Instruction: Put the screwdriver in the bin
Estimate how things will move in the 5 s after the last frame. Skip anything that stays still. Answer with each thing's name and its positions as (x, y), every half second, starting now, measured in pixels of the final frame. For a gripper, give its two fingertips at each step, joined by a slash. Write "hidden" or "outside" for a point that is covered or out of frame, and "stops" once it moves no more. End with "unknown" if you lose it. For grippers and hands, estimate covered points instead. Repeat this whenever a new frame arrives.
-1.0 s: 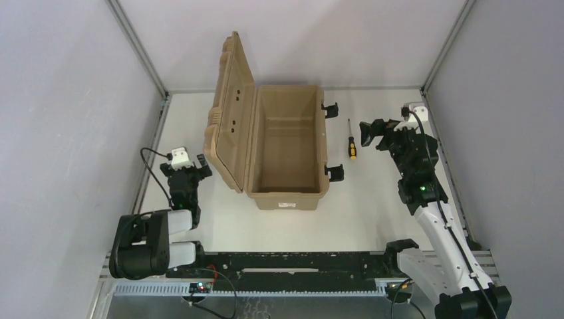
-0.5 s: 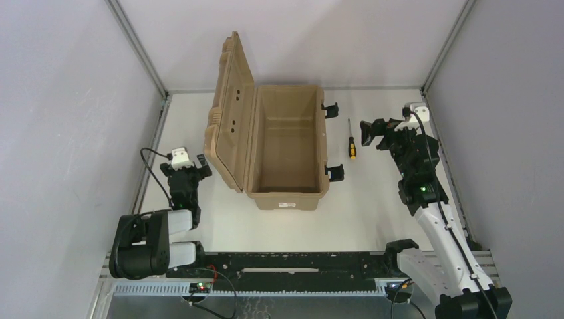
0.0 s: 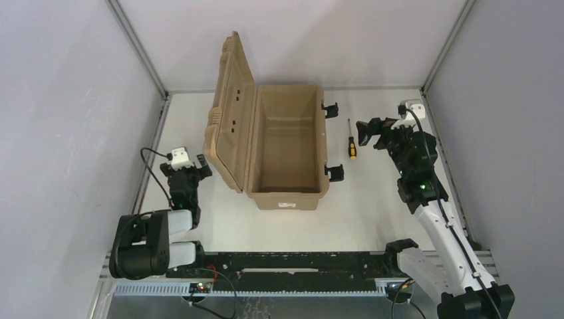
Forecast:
screwdriver with black and yellow handle: (352, 141) (352, 141) (352, 141) (352, 141) (352, 141) (352, 141) (352, 141) (352, 141) (355, 132) (360, 117) (357, 99)
right gripper: (361, 145)/(376, 147) (362, 123)/(378, 126) (358, 97)/(375, 99) (347, 108)/(366, 109) (343, 137)/(365, 138) (343, 144)/(360, 145) (347, 148)/(358, 148) (349, 149)/(357, 149) (352, 140)/(359, 141) (356, 123)/(362, 127) (353, 105)/(359, 110)

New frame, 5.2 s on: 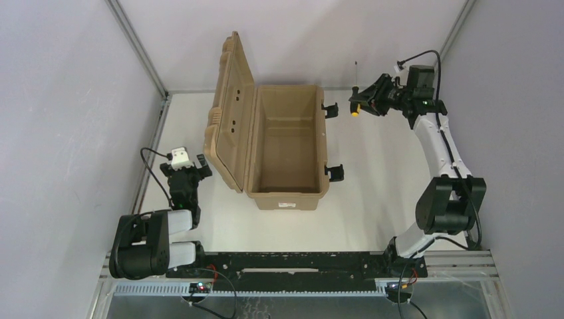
screwdriver with black and yellow handle: (355, 93) (324, 94) (305, 117) (293, 137) (293, 146) (293, 150) stops
right gripper: (351, 99)/(357, 104) (320, 101)/(327, 106) (300, 126)/(308, 128) (289, 146)/(297, 147) (288, 154)/(296, 155) (285, 156)/(299, 158) (283, 145)/(303, 148) (296, 121)/(314, 127) (323, 115)/(339, 124) (347, 137)/(362, 141) (355, 141)/(371, 145)

